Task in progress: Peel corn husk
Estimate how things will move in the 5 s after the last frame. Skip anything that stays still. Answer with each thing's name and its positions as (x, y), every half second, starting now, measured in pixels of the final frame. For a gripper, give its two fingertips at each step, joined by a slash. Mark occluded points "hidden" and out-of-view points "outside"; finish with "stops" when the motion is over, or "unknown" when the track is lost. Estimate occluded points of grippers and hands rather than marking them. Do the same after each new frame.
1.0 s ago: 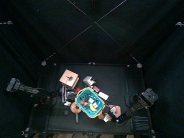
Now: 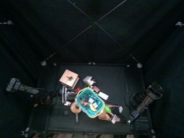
green toy corn with husk: (108, 110) (101, 102) (97, 97) (95, 95) (94, 95) stops
robot's left gripper: (76, 91)/(76, 98) (81, 93)/(80, 101) (84, 95)/(84, 101) (87, 95)/(88, 102) (89, 93)/(90, 99) (91, 93)/(92, 99) (90, 93)/(91, 99) (90, 93)/(91, 99) (90, 94)/(91, 98) (89, 93)/(90, 98) (88, 93)/(89, 98)
robot's right gripper: (106, 113)/(110, 108) (101, 103)/(103, 98) (96, 99)/(98, 93) (94, 98)/(97, 92) (93, 99)/(95, 93) stops

